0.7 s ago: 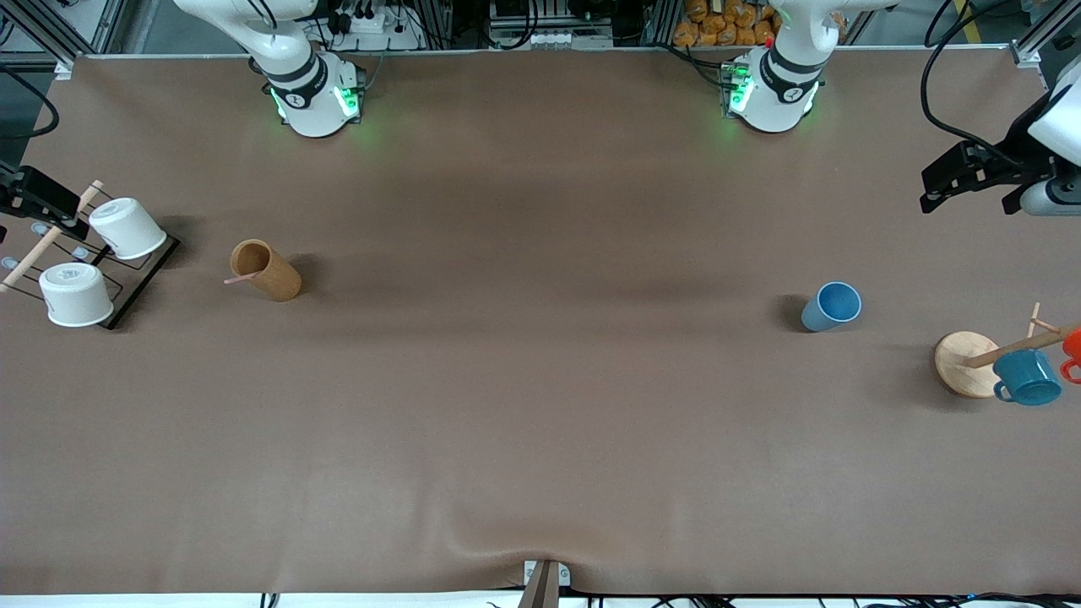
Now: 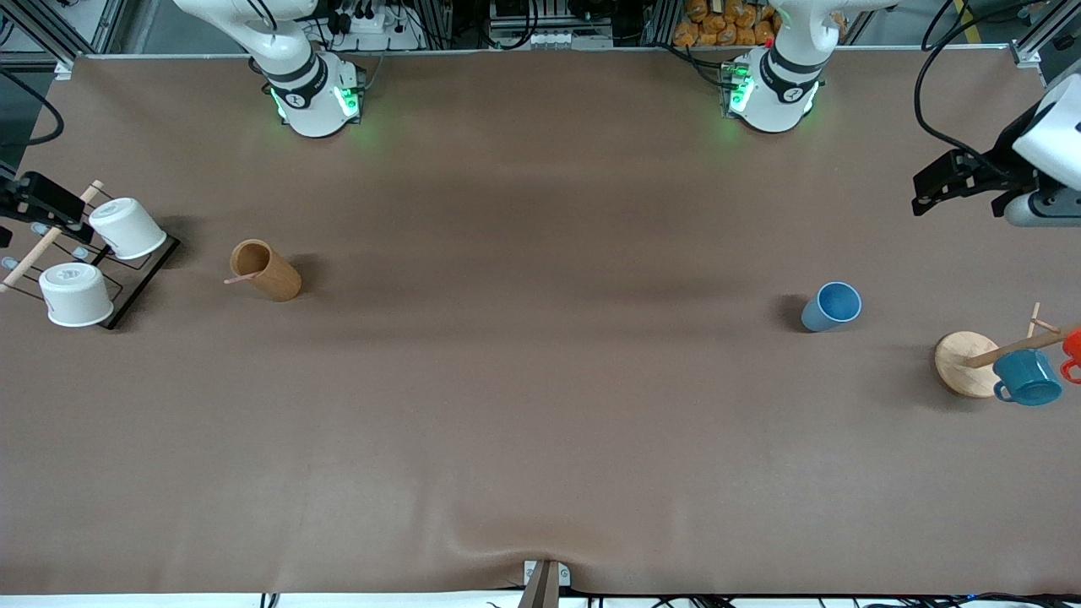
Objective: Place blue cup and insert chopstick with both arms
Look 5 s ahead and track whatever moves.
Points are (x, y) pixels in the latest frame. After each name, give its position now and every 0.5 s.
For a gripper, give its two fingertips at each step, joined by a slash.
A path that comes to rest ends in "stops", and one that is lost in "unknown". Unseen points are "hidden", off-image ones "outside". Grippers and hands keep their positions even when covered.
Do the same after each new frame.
blue cup: (831, 306) (831, 306) (831, 306) (831, 306) (831, 306) (831, 306) (820, 309) (802, 315) (707, 295) (612, 274) (559, 266)
pink chopstick: (252, 275) (252, 275) (252, 275) (252, 275) (252, 275) (252, 275) (253, 275) (255, 274) (246, 258) (243, 244) (279, 250)
robot's left gripper: (917, 211)/(990, 211) (899, 251)/(965, 250) (868, 290)/(924, 288) (831, 302)/(881, 301) (831, 310)/(878, 308) (831, 309)/(876, 307) (833, 313)/(853, 312) (822, 320)/(824, 320) (735, 304)/(737, 305) (618, 267)/(621, 266) (567, 261)/(569, 261)
robot's right gripper: (10, 241)/(87, 238) (66, 278)/(132, 274) (114, 297)/(172, 294) (178, 285)/(219, 291) (216, 284)/(242, 287) (228, 275)/(243, 277) (222, 278)/(232, 279) (223, 278)/(228, 279) (214, 261)/(219, 262) (192, 229)/(197, 229) (235, 231)/(241, 232)

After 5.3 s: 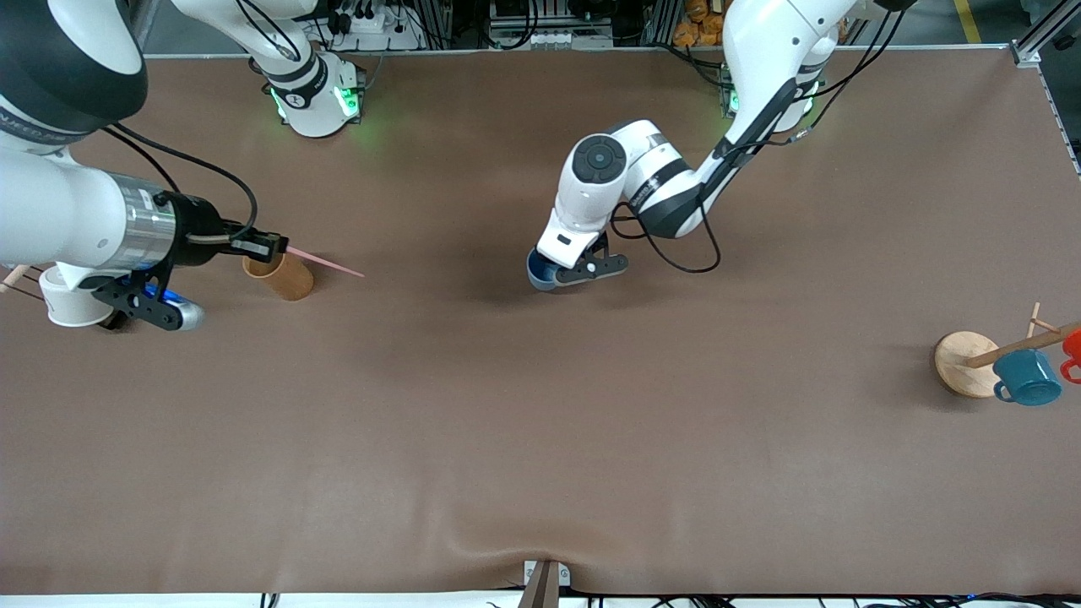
pink chopstick: (323, 262) (390, 266) (476, 250) (527, 253) (535, 267) stops
robot's left gripper: (562, 264)/(564, 263) (544, 280)/(575, 272) (590, 305)/(639, 287) (683, 332)/(736, 314) (764, 324)/(823, 312) (819, 305)/(882, 295) (867, 281)/(936, 271) (920, 247)/(992, 241) (916, 226)/(988, 221) (921, 211)/(994, 205) (926, 207)/(1000, 201)
robot's right gripper: (280, 241)/(285, 243) (355, 247)/(360, 250) (451, 233)/(455, 237) (506, 233)/(509, 237) (523, 233)/(535, 246) (421, 221)/(456, 266) (300, 231)/(352, 261) (157, 250)/(219, 264) (107, 234)/(168, 242) (120, 220)/(180, 226) (101, 228)/(164, 233)

